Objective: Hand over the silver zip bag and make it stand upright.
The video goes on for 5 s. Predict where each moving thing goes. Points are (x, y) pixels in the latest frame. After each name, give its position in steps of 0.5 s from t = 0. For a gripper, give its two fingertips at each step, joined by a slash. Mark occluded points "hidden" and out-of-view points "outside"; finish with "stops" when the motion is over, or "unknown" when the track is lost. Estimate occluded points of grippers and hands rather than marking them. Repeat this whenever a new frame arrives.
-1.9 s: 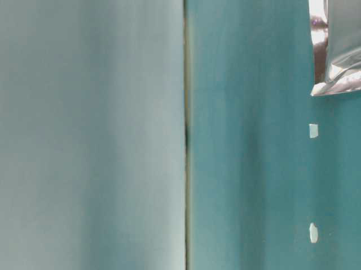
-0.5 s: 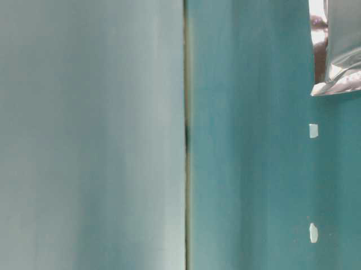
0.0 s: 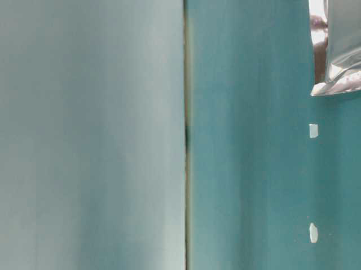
silver zip bag: (338, 44) (338, 44) (338, 44) (338, 44) (338, 44) (337, 43) (333, 40) (331, 38) (305, 23) (271, 9) (217, 17)

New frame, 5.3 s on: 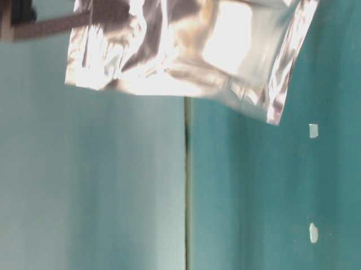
silver zip bag: (189, 37) (169, 93) (192, 116) (209, 124) (211, 127) (211, 129) (212, 130) (212, 132) (211, 133) stops
left gripper: (130, 12)/(129, 14) (115, 88)/(114, 89) (143, 114)/(142, 114) (158, 122)/(156, 122) (165, 127)/(164, 128) (166, 130)/(165, 130) (166, 132)/(165, 132) (166, 134)/(164, 135) (165, 136)/(164, 137) (167, 138)/(166, 138) (170, 140)/(167, 140)
right gripper: outside outside outside outside outside outside outside (233, 223)/(216, 228) (267, 160)/(241, 166) (272, 127)/(246, 136) (274, 122)/(253, 130)

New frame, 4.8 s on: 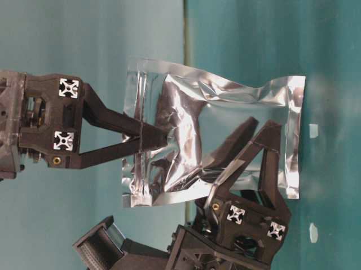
left gripper: (168, 139)/(167, 140) (174, 142)/(167, 140) (179, 145)/(166, 141) (184, 148)/(166, 142) (144, 118)/(134, 114) (103, 86)/(102, 85) (86, 73)/(89, 73) stops
right gripper: (275, 122)/(252, 130) (272, 122)/(255, 129) (268, 122)/(258, 127) (265, 123)/(262, 125) stops

